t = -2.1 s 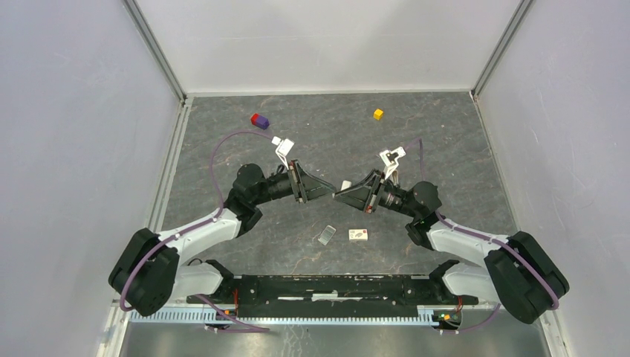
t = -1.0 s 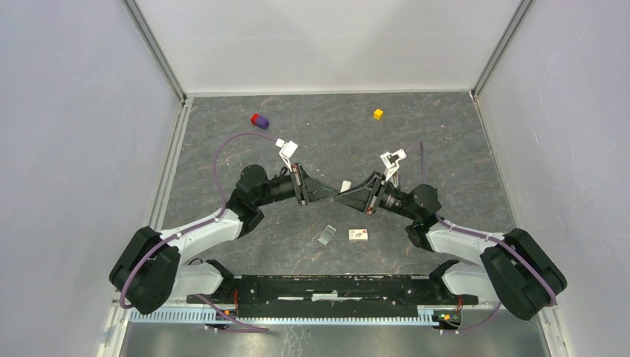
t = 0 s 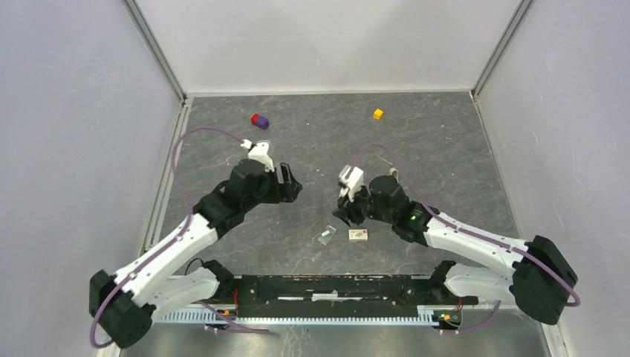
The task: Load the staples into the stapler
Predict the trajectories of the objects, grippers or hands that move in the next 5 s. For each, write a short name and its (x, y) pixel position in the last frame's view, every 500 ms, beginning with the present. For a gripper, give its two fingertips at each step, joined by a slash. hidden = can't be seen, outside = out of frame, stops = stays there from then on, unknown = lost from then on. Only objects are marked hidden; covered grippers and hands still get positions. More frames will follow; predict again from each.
robot's left gripper: (278, 185)/(300, 186) (230, 182)/(259, 183) (223, 183)/(253, 184) stops
robot's right gripper: (334, 211)/(340, 202) (331, 233)/(328, 223) (327, 235)/(325, 229) (327, 235)/(324, 229) (326, 235)/(323, 229) (325, 235)/(322, 230) (324, 234)/(322, 232) (323, 233)/(323, 232) (325, 226)/(325, 224) (355, 203)/(356, 201) (376, 210)/(378, 208)

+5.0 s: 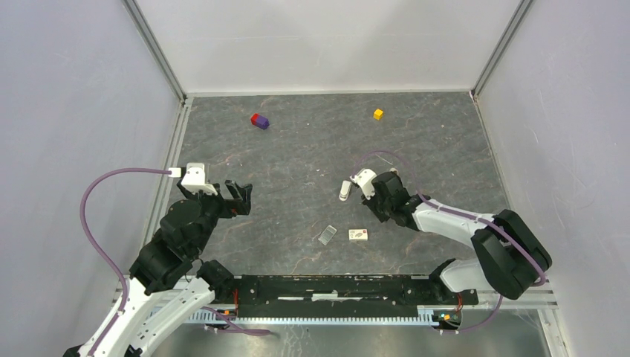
robot's right gripper: (376, 209)/(378, 208) (375, 208)/(378, 205) (372, 206)/(375, 203) (373, 207)/(376, 205) (377, 207)/(378, 206) (395, 194)/(397, 193) (398, 186)/(400, 185) stops

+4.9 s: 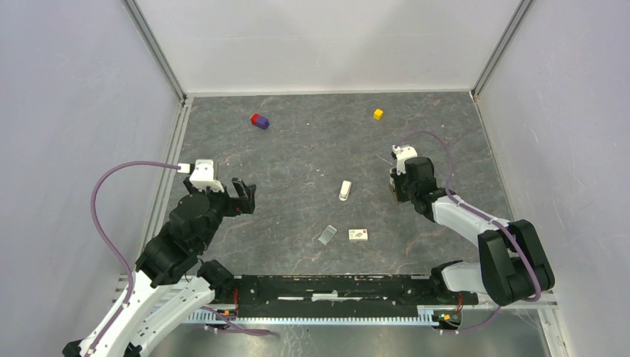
robot's left gripper: (223, 184)/(253, 184) (223, 184)/(253, 184) (223, 184)/(253, 184) (223, 184)/(253, 184) (223, 184)/(253, 184) (225, 184)/(255, 184) (226, 184)/(256, 185) (227, 184)/(256, 185) (230, 185)/(260, 186) (238, 186)/(267, 189) (247, 189)/(274, 193)

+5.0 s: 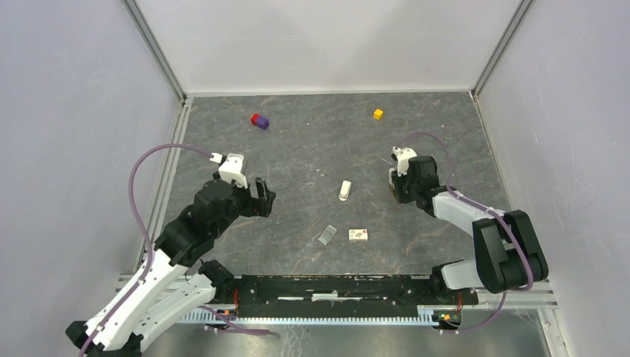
beige stapler: (395, 184) (377, 190) (368, 192) (368, 192) (371, 191) (369, 190) (369, 190) (369, 193) (370, 196) stops
robot's left gripper: (248, 189)/(274, 193) (297, 181)/(311, 183) (330, 179)/(339, 180) (344, 172)/(351, 173) (358, 177)/(363, 177) (354, 174)/(363, 173) (359, 177)/(364, 177) (368, 187)/(372, 187) (368, 189)/(373, 189) (364, 192)/(369, 192) (364, 193)/(369, 194)
robot's right gripper: (396, 192)/(399, 191) (380, 195)/(382, 194) (369, 201)/(374, 197) (371, 203)/(377, 198) (373, 203)/(376, 200) (373, 202)/(376, 200) (374, 202)/(376, 200) (374, 202)/(377, 199) stops

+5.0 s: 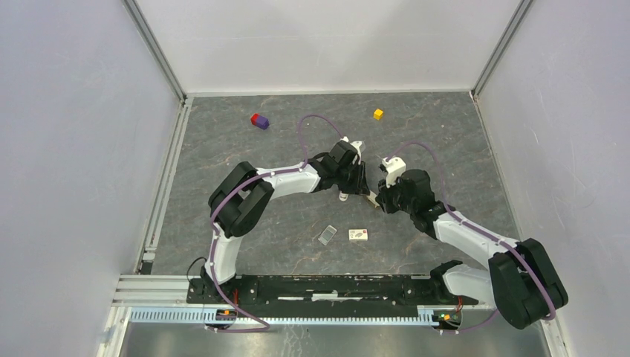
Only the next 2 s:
robot's left gripper: (364, 193)/(369, 194) (364, 194)/(369, 194) (367, 175)/(375, 176) (302, 144)/(329, 152) (246, 180)/(272, 190)
robot's right gripper: (377, 198)/(380, 196) (378, 199)/(380, 198) (376, 186)/(383, 183) (386, 174)/(412, 160) (404, 184)/(433, 177)

